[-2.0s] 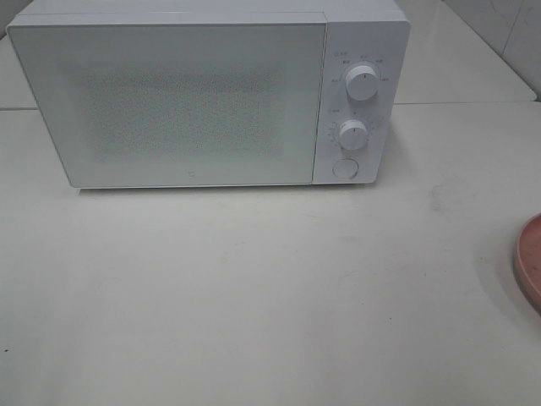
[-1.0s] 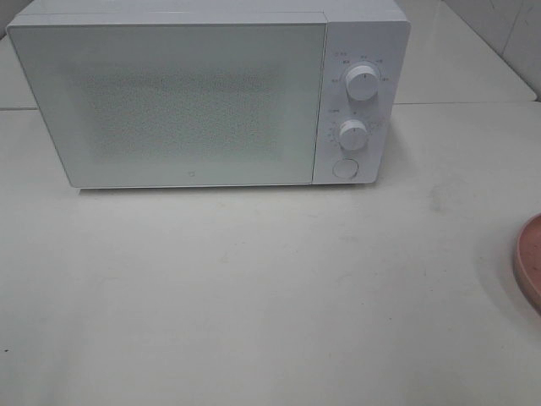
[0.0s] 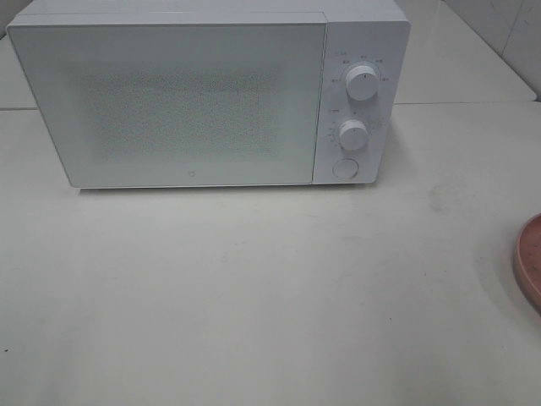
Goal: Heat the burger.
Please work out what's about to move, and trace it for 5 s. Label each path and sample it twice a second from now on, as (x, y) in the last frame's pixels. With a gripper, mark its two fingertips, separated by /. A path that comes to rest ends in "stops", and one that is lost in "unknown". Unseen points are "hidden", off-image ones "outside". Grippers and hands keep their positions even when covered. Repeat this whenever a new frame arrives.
black robot gripper: outside outside (504, 101)/(509, 98) (467, 127)/(473, 124) (430, 152)/(437, 150) (396, 173)/(403, 171) (371, 175)/(378, 174) (354, 173)/(361, 174) (357, 174)/(363, 178) (368, 189)/(371, 195) (374, 198)/(376, 205)

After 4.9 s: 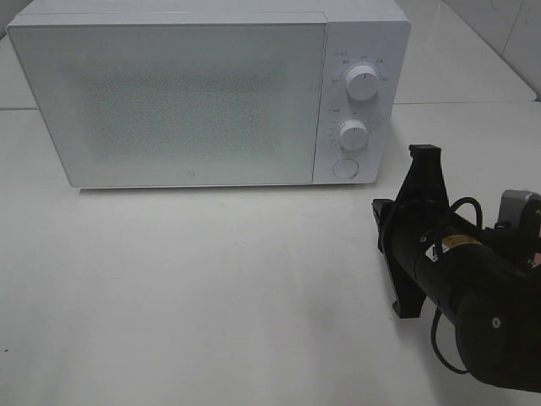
white microwave door: (179, 104) (179, 104) (179, 104) (179, 104) (179, 104) (179, 104) (177, 109) (173, 123) (145, 162) (109, 185) (95, 195)
black robot gripper: (376, 201)/(378, 209) (368, 184)/(369, 190) (343, 187)/(345, 193) (336, 174)/(337, 180) (337, 168)/(338, 174) (339, 166)/(340, 171) stops

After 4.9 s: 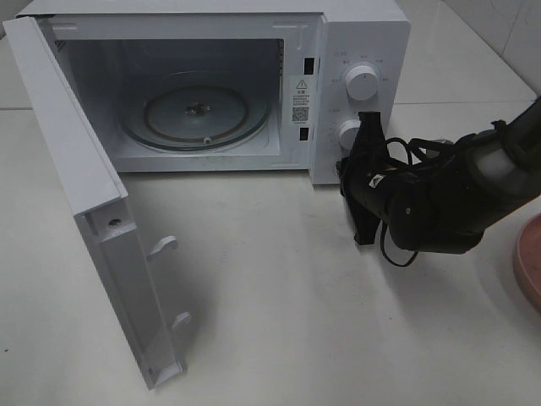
black robot gripper: (340, 163)/(341, 169) (341, 171)/(344, 177) (360, 207)/(366, 211) (379, 244)/(389, 244) (394, 265)/(423, 258) (422, 260)/(477, 244) (481, 253)/(533, 238) (505, 265)/(539, 253) (500, 281)/(539, 268) (495, 297)/(539, 283) (503, 304)/(539, 291)

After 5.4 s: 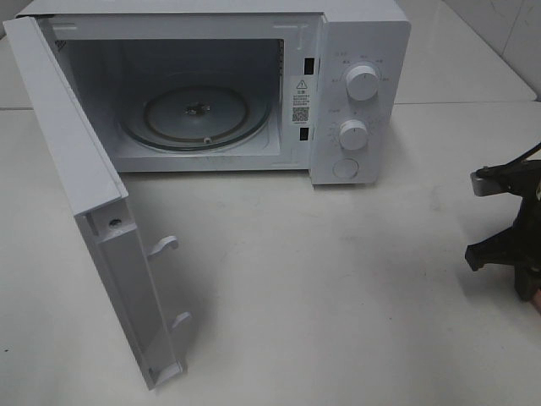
pink plate: (538, 264) (538, 264) hidden hidden hidden hidden (510, 254) (469, 243) (421, 233) (374, 222) (342, 220)
burger with lettuce: hidden hidden hidden hidden hidden hidden hidden (480, 199) (429, 189) (366, 177) (324, 176)
black robot gripper: (524, 300)/(539, 289) (526, 297)/(538, 289) (531, 297)/(539, 289) (537, 286)/(539, 279) (538, 284)/(539, 277) (522, 288)/(528, 280) (492, 290)/(498, 281) (466, 287)/(470, 276) (442, 273)/(445, 261) (409, 260)/(411, 246) (385, 254)/(387, 241)

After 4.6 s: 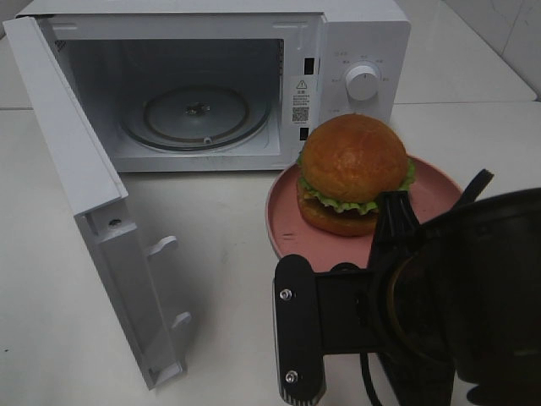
pink plate: (365, 220) (336, 220) (322, 217) (309, 213) (293, 198) (277, 184) (278, 170) (244, 161) (226, 158) (209, 149) (200, 132)
burger with lettuce: (354, 175) (317, 177) (299, 177) (282, 175) (266, 161) (251, 146) (251, 132) (221, 124) (206, 124) (191, 117) (184, 99)
black robot gripper: (402, 257)/(403, 244) (381, 254)/(383, 240) (375, 246)/(376, 233) (368, 236)/(370, 223) (359, 217)/(360, 204) (349, 201)/(351, 188) (347, 188)/(348, 175) (308, 178)/(309, 166) (276, 169)/(278, 158) (252, 157)/(253, 147) (234, 142)/(236, 132)

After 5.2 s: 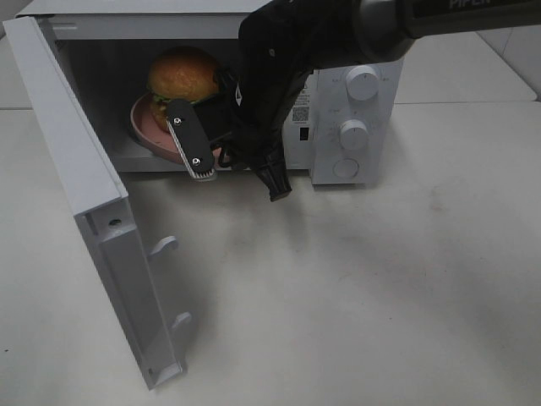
pink plate: (199, 124) (199, 118) (199, 113) stops
black robot gripper: (228, 135)/(230, 126) (223, 132)/(224, 123) (218, 129)/(219, 120) (215, 126)/(216, 117) (222, 145)/(216, 106) (232, 173)/(222, 95) (251, 177)/(247, 87) (278, 187)/(284, 92) (325, 200)/(351, 111) (394, 201)/(435, 131) (490, 241)/(537, 186)

